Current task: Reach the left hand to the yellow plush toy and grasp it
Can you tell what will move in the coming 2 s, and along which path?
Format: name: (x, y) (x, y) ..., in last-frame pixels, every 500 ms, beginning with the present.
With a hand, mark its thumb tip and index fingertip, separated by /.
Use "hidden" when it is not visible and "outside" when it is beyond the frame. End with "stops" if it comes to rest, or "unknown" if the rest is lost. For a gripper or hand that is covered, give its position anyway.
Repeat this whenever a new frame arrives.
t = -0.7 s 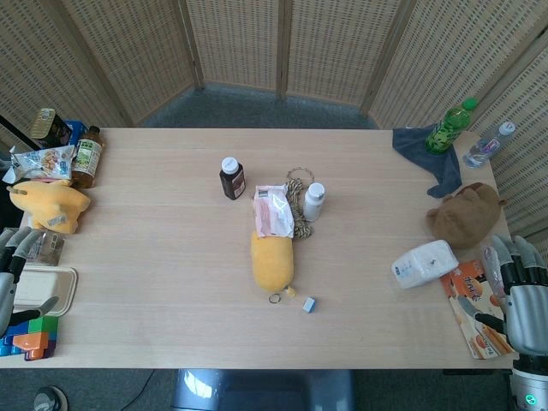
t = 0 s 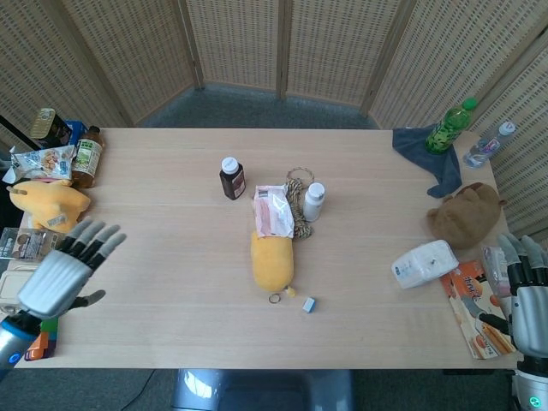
left hand: (104, 293)/(125, 236) (199, 279)/(236, 257) (260, 285)/(286, 272) (280, 295)/(294, 278) (281, 295)/(295, 283)
right hand: (463, 297)/(500, 236) (469, 295)/(511, 234) (476, 294)/(522, 231) (481, 293)/(532, 228) (480, 294)/(530, 230)

